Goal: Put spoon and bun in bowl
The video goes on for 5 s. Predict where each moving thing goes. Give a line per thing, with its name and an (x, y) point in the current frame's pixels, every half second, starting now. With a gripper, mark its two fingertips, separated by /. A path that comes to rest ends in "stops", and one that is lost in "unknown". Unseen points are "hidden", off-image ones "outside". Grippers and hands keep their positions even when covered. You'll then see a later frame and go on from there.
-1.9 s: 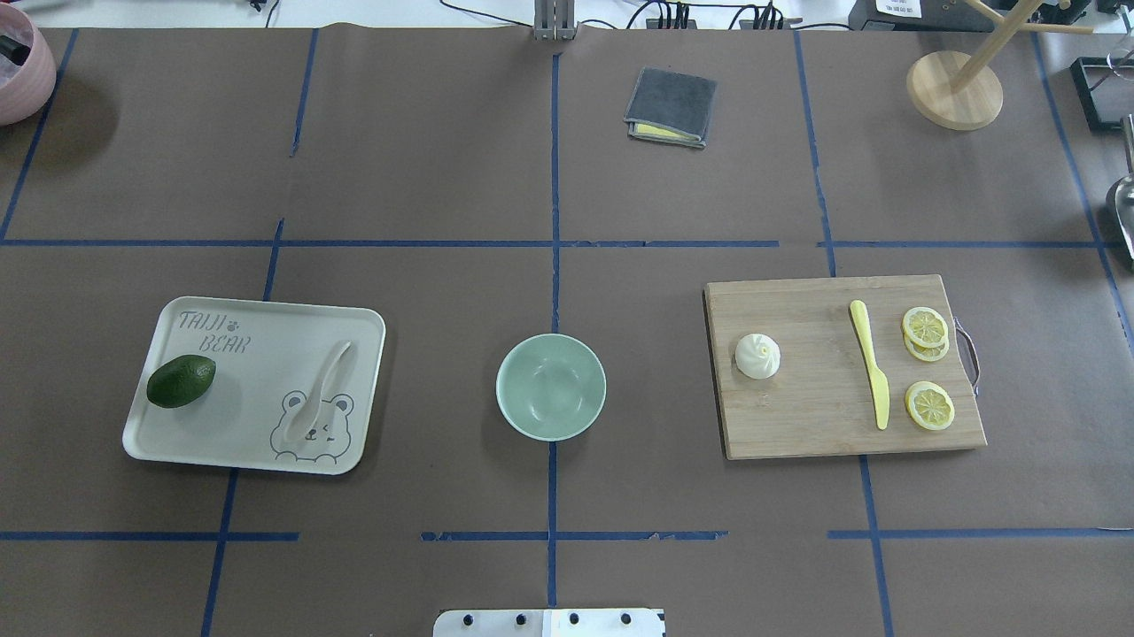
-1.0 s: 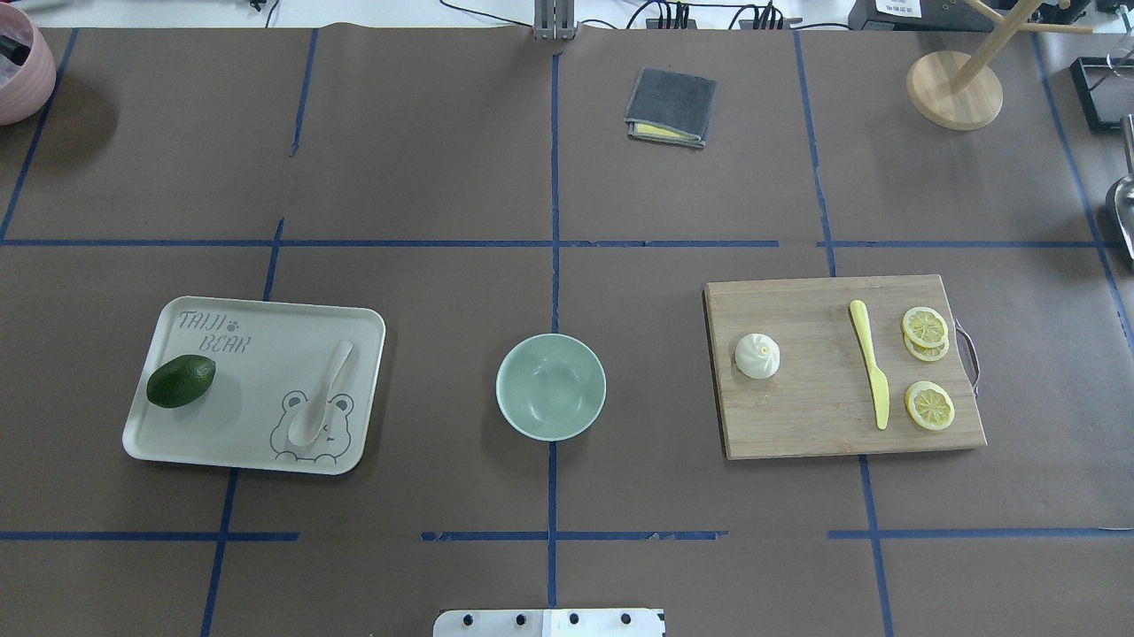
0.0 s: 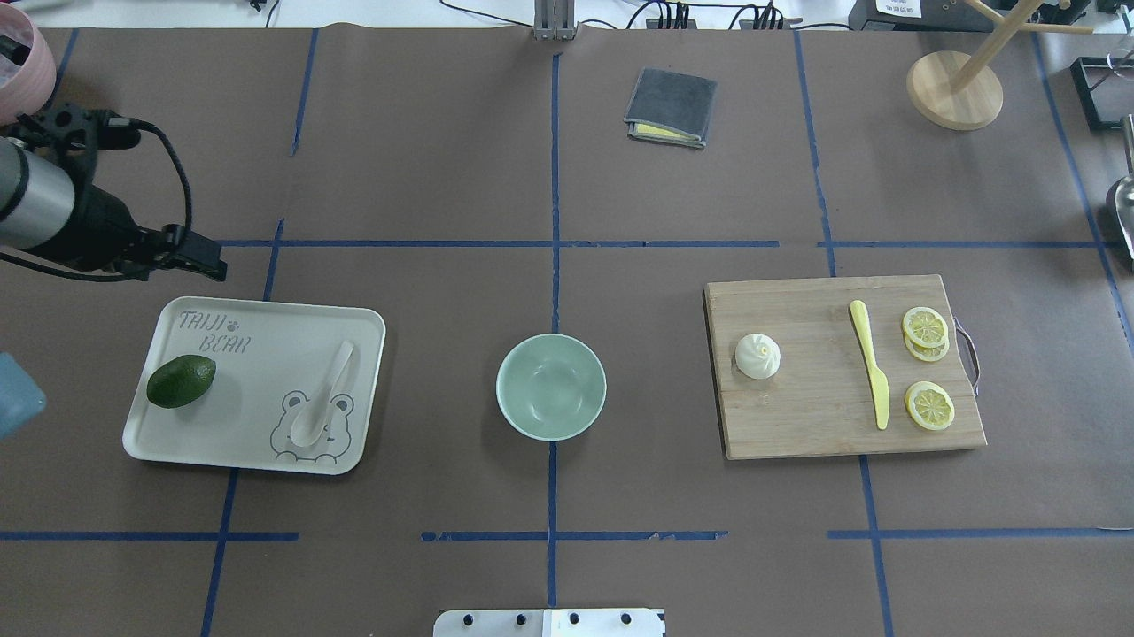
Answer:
white ceramic spoon: (319, 396) (319, 396) (319, 396) (319, 396) (319, 396) (321, 398) (322, 396) (312, 376) (355, 357) (432, 338) (464, 340)
robot's left gripper: (151, 271)/(221, 273) (254, 313)/(322, 314) (295, 339)/(355, 342) (307, 359)/(360, 362) (315, 370)/(358, 373) (327, 376)/(352, 378) (336, 376)/(342, 377) (318, 362)/(323, 362) (354, 326)/(359, 326) (432, 299)/(437, 298) (460, 298)/(465, 296)
robot's right gripper: outside outside outside (1092, 159)/outside (1063, 166)/(1132, 184) (1037, 174)/(1106, 193) (975, 185)/(1046, 204) (874, 207)/(947, 225) (795, 261)/(865, 275) (752, 323)/(820, 332) (740, 352)/(807, 357)

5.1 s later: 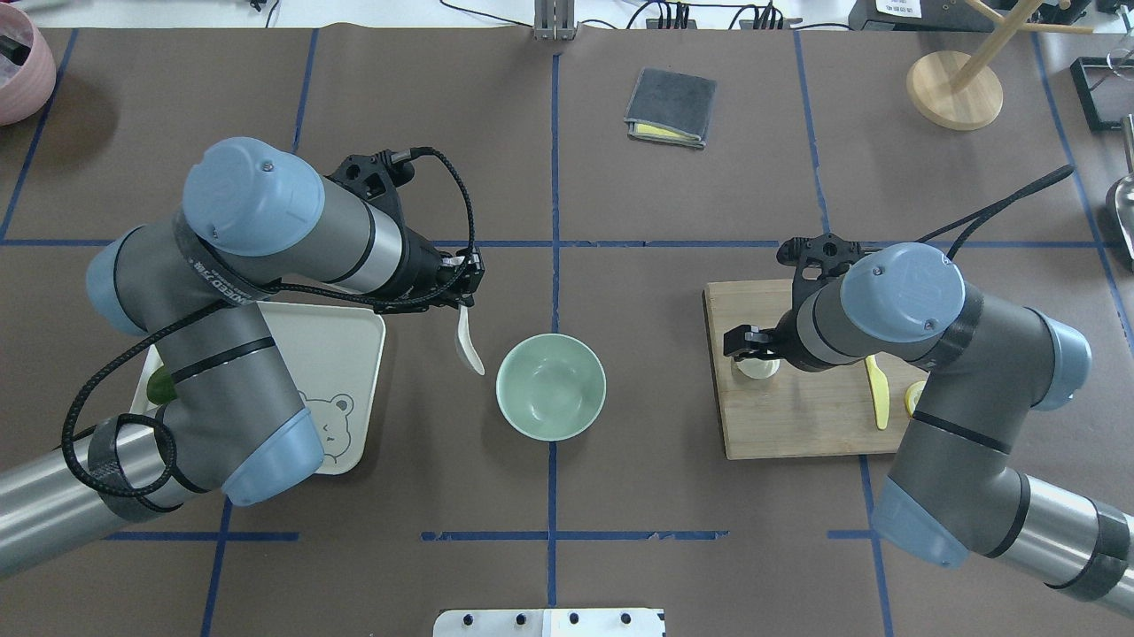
white ceramic spoon: (468, 340) (485, 353) (501, 366) (524, 377) (561, 383) (553, 362) stops
white steamed bun: (757, 356) (757, 355) (757, 354) (757, 345) (757, 311) (752, 301) (736, 297) (663, 327) (591, 358) (547, 397) (545, 415)
robot's left gripper: (463, 300)/(468, 298) (472, 309)/(477, 307) (485, 325)/(490, 323) (511, 334)/(516, 332) (551, 349)/(556, 346) (540, 324)/(544, 322) (521, 320)/(556, 302) (426, 275)/(490, 247) (288, 187)/(361, 173) (150, 137)/(226, 139) (43, 101)/(122, 112)
robot's right gripper: (740, 354)/(806, 359) (730, 360)/(794, 364) (735, 360)/(780, 362) (743, 347)/(774, 349) (740, 310)/(772, 314) (734, 302)/(766, 307) (717, 296)/(749, 301) (647, 317)/(681, 324) (554, 360)/(589, 370) (513, 364)/(576, 381) (541, 340)/(613, 357)

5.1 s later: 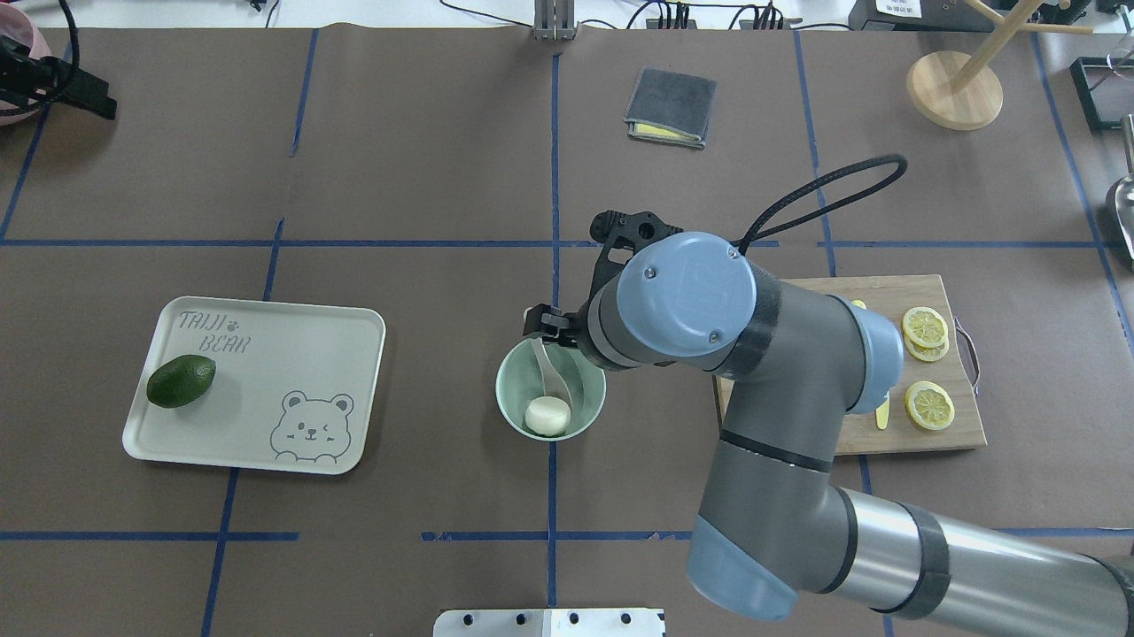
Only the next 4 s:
robot's left gripper: (27, 97)/(107, 110) outside outside outside outside outside stops
robot's right gripper: (555, 335)/(629, 350) (712, 278)/(790, 280) (927, 220)/(1005, 209) (1110, 213)/outside outside outside outside outside outside

